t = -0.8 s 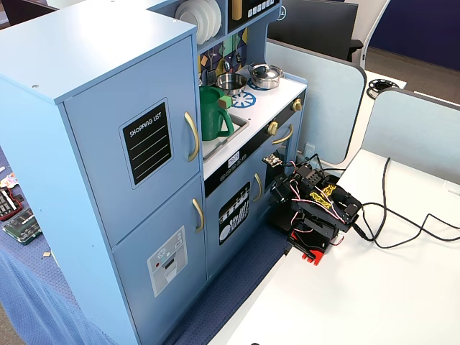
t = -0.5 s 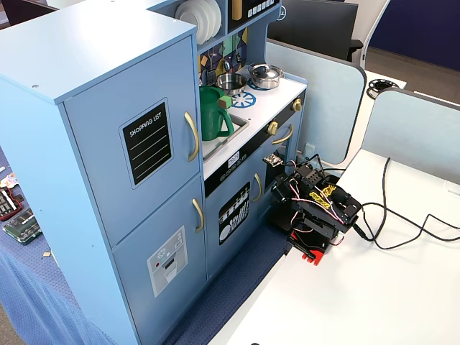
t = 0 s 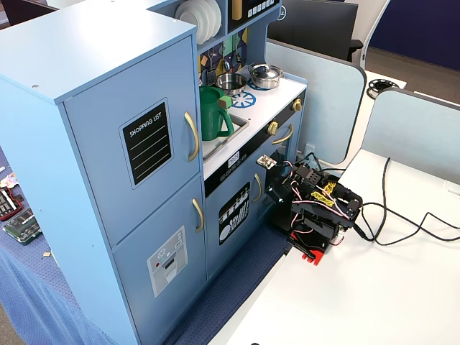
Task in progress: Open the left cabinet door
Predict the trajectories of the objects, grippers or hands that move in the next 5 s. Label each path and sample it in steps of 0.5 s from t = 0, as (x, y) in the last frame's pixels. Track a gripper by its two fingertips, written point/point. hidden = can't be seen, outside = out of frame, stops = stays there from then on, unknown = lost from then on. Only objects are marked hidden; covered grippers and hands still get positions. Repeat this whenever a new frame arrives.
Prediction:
blue cabinet door with shopping list: (143, 139) (143, 139) (143, 139) (143, 139) (150, 142) (157, 148) (157, 148) (157, 148) (168, 164) stops
black robot gripper: (267, 199)/(264, 205) (238, 166)/(234, 175) (208, 134)/(205, 144) (195, 137)/(195, 151) (193, 150)/(196, 166) (222, 155)/(226, 170) (219, 147)/(221, 161) (214, 147)/(215, 165) (230, 183)/(234, 198) (234, 162)/(234, 176) (253, 183)/(252, 192)

